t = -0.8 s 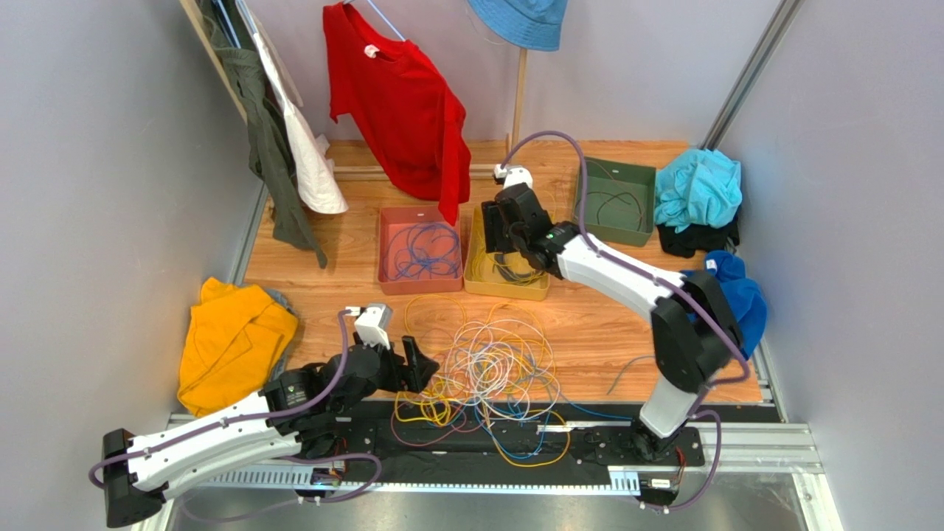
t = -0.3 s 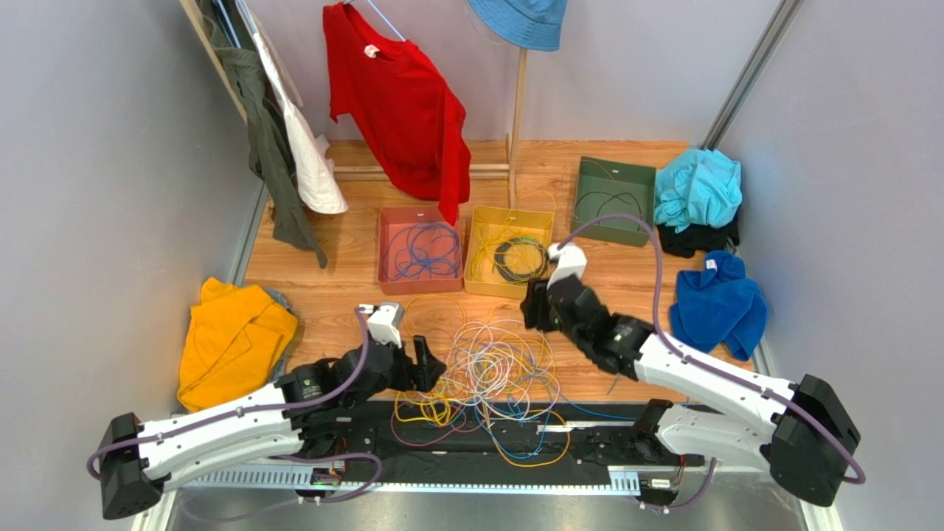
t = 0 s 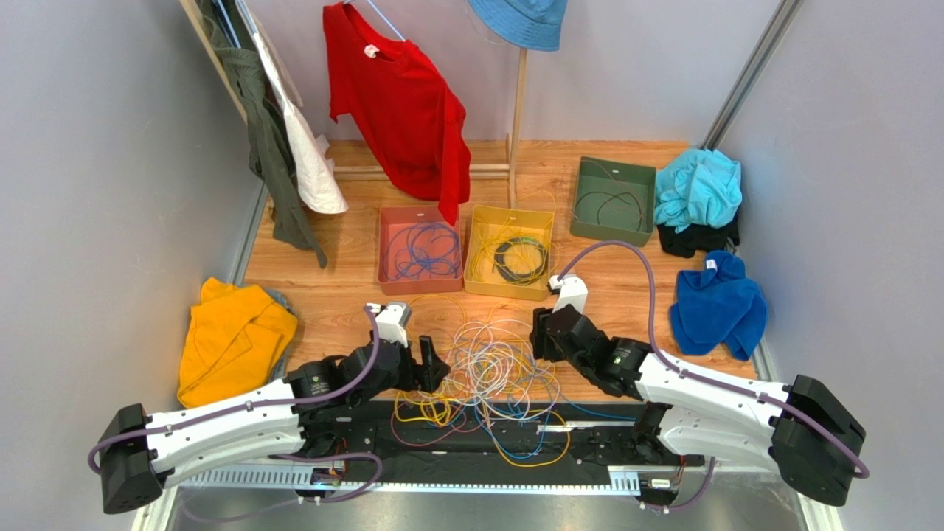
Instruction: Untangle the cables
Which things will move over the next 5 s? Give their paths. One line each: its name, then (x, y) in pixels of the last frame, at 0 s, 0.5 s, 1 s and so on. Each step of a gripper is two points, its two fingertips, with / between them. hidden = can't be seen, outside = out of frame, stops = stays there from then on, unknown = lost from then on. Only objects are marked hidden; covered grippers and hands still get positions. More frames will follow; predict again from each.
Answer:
yellow cable: (506, 358) (506, 358) (506, 358) (506, 298) (496, 186) (525, 198) (494, 214) (493, 226) (500, 238) stops
robot's right gripper: (531, 336)/(550, 332) (522, 331)/(539, 328) (521, 345)/(521, 345) (532, 230)/(532, 230) (560, 136)/(560, 136) (539, 138)/(539, 138) (532, 160)/(532, 160) (514, 173)/(514, 173) (520, 209)/(520, 209) (527, 252)/(527, 252) (516, 250)/(539, 249)

